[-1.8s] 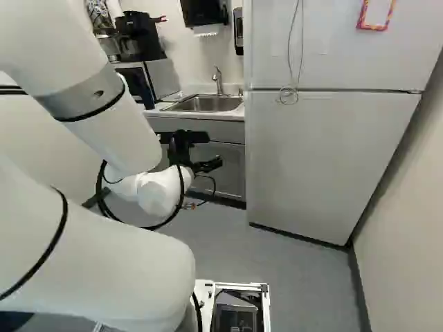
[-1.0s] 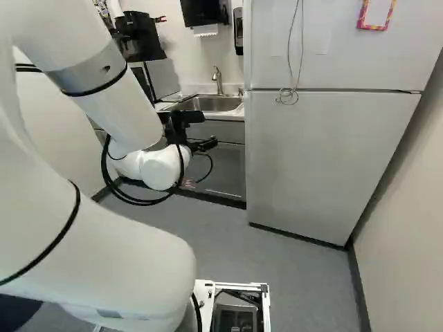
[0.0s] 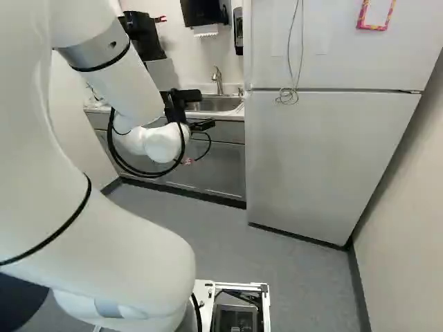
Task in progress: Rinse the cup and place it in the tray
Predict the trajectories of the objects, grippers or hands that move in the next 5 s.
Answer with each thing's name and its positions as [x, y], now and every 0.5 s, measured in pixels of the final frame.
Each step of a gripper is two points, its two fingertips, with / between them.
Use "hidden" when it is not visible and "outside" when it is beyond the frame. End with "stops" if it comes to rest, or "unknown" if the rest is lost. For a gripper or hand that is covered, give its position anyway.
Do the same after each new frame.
black robot gripper: [177, 121]/[213, 122] [177, 116]/[213, 116] [177, 112]/[213, 113] [177, 109]/[213, 110] [177, 106]/[213, 107] [177, 102]/[213, 103] [177, 96]/[214, 98] [177, 88]/[214, 90] [177, 81]/[214, 83] [177, 74]/[214, 76] [177, 68]/[215, 70]

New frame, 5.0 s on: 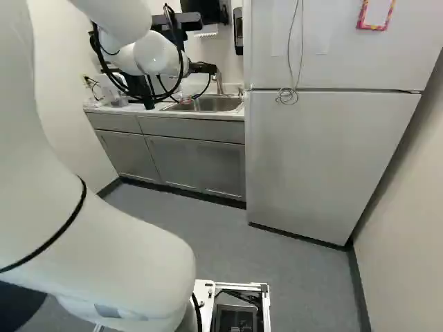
metal faucet handle: [218, 71] [219, 71] [220, 71] [221, 71] [223, 72] [224, 72] [225, 73] [226, 73] [227, 74] stops

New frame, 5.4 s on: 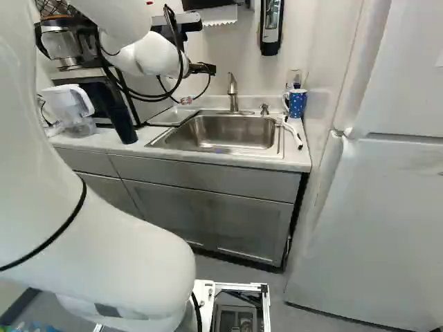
black robot gripper: [177, 68]/[214, 71] [177, 68]/[214, 71] [178, 68]/[215, 70] [179, 68]/[216, 70] [184, 67]/[219, 69] [191, 68]/[223, 70] [198, 69]/[227, 72] [203, 71]/[231, 73] [207, 72]/[234, 74] [209, 66]/[235, 68] [211, 63]/[237, 64]

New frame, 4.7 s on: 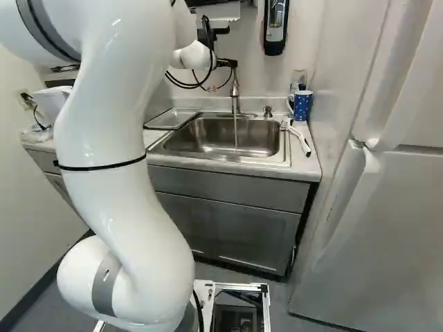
black robot gripper: [210, 63]/[236, 64] [211, 62]/[237, 64] [205, 63]/[232, 64] [195, 65]/[224, 67] [189, 74]/[220, 76] [184, 86]/[217, 86] [190, 92]/[224, 93] [195, 98]/[231, 100] [193, 99]/[229, 101] [190, 99]/[226, 101] [180, 99]/[216, 102]

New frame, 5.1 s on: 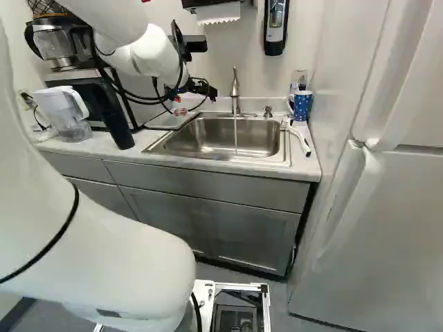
black robot gripper: [177, 99]/[214, 102] [165, 101]/[203, 103] [154, 100]/[191, 101] [143, 102]/[181, 101] [139, 102]/[177, 100] [133, 96]/[171, 95] [121, 91]/[161, 88] [108, 90]/[149, 87] [94, 93]/[137, 89] [85, 95]/[128, 90] [84, 98]/[127, 94]

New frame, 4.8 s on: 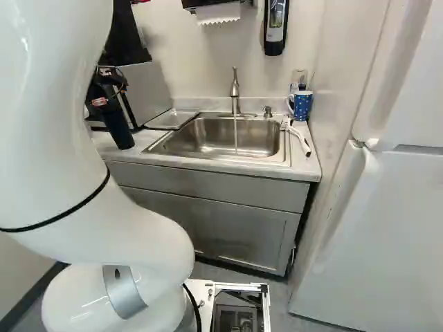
black robot gripper: [83, 95]/[126, 91] [85, 102]/[128, 98] [87, 110]/[130, 106] [91, 117]/[133, 112] [94, 122]/[136, 117] [96, 125]/[136, 120] [97, 124]/[136, 119] [98, 123]/[136, 119] [99, 125]/[137, 122] [102, 128]/[139, 126] [106, 128]/[135, 127]

